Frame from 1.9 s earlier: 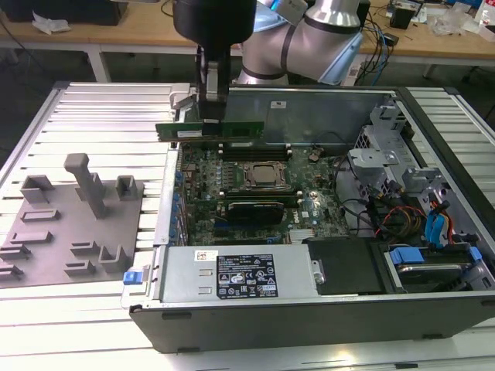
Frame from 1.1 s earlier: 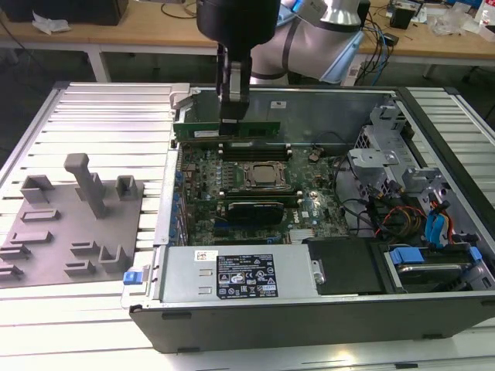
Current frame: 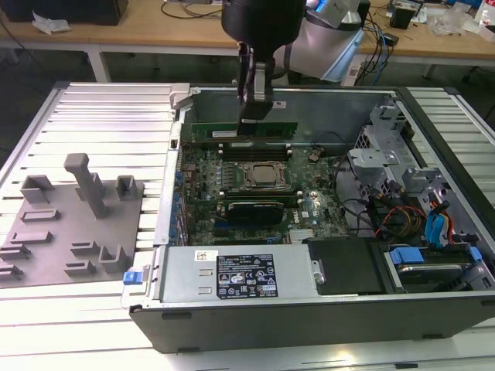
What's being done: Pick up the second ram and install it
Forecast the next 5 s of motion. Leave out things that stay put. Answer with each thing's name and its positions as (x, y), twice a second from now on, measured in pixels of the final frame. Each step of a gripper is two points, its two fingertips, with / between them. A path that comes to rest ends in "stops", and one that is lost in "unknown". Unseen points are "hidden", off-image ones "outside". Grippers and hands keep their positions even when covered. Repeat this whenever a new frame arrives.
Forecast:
green RAM stick: (244, 132) (254, 133) (261, 133) (265, 134) (269, 134) (275, 136) (281, 139) (288, 141) (294, 144) (300, 148) (305, 151)
gripper: (237, 141)/(238, 143) (247, 142)/(248, 143) (252, 142)/(252, 144) (252, 140)/(253, 142) (260, 143)/(260, 145) (270, 145)/(270, 147) (275, 147)/(275, 149) (279, 150)/(279, 152) (285, 153)/(285, 155) (291, 156)/(291, 158) (296, 160)/(297, 162)

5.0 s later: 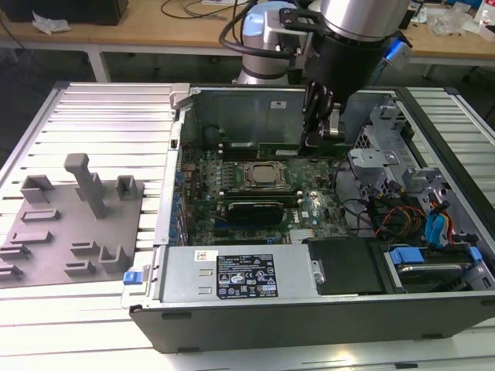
green RAM stick: (305, 151) (309, 153) (309, 154) (308, 154) (307, 155) (306, 158) (305, 161) (304, 163) (304, 165) stops
gripper: (296, 160)/(297, 162) (300, 162)/(300, 164) (300, 162)/(300, 164) (299, 162)/(300, 164) (298, 163)/(299, 165) (298, 165)/(298, 167) (297, 169)/(297, 171) (296, 171)/(296, 173) stops

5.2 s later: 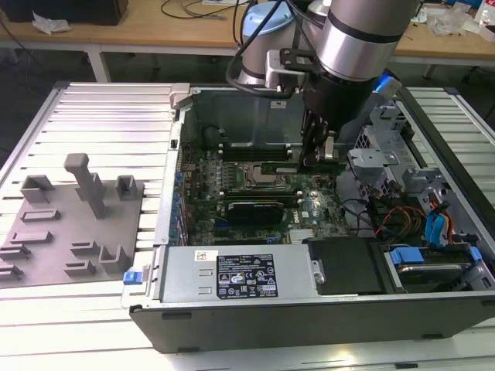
green RAM stick: (303, 169) (302, 171) (297, 169) (288, 164) (287, 163) (286, 162) (285, 161) (285, 162) (285, 163) (284, 165) (282, 168)
gripper: (295, 175)/(295, 177) (294, 178)/(294, 180) (290, 179)/(290, 181) (282, 171)/(282, 172) (280, 163)/(280, 165) (279, 165)/(279, 167) (278, 167)/(278, 169) (278, 168)/(278, 170) (278, 170)/(278, 172) (277, 172)/(277, 173) (275, 174)/(275, 176)

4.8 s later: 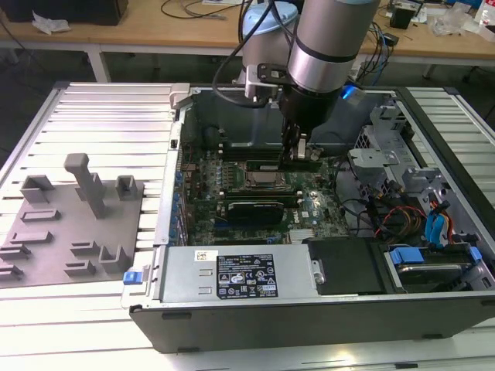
green RAM stick: (284, 166) (279, 170) (270, 175) (265, 181) (264, 187) stops
gripper: (277, 173)/(277, 175) (272, 176)/(272, 178) (265, 179)/(265, 181) (257, 188)/(257, 190) (257, 192)/(257, 194) (256, 194)/(256, 195) stops

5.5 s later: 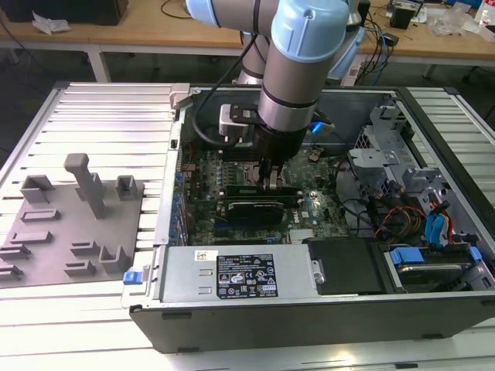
gripper: (256, 197)/(256, 199) (256, 198)/(256, 200) (257, 193)/(257, 198) (257, 185)/(257, 191) (258, 180)/(258, 182) (258, 179)/(258, 180) (263, 180)/(263, 181) (275, 185)/(275, 185) (280, 190)/(281, 190) (280, 193)/(280, 194) (264, 191)/(264, 191)

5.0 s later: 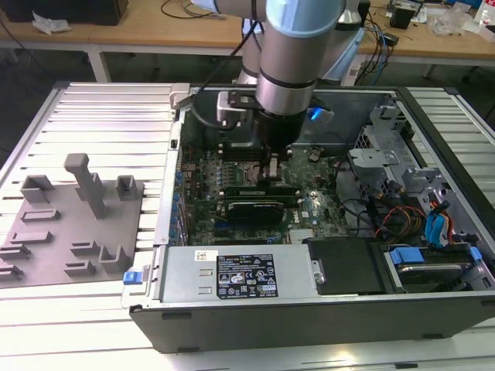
gripper: (264, 191)/(264, 191) (244, 191)/(244, 192) (233, 193)/(233, 193) (232, 192)/(232, 192) (232, 192)/(232, 192) (232, 191)/(232, 191) (232, 194)/(232, 194) (235, 191)/(235, 191) (248, 189)/(248, 190) (251, 179)/(251, 179) (252, 175)/(252, 175)

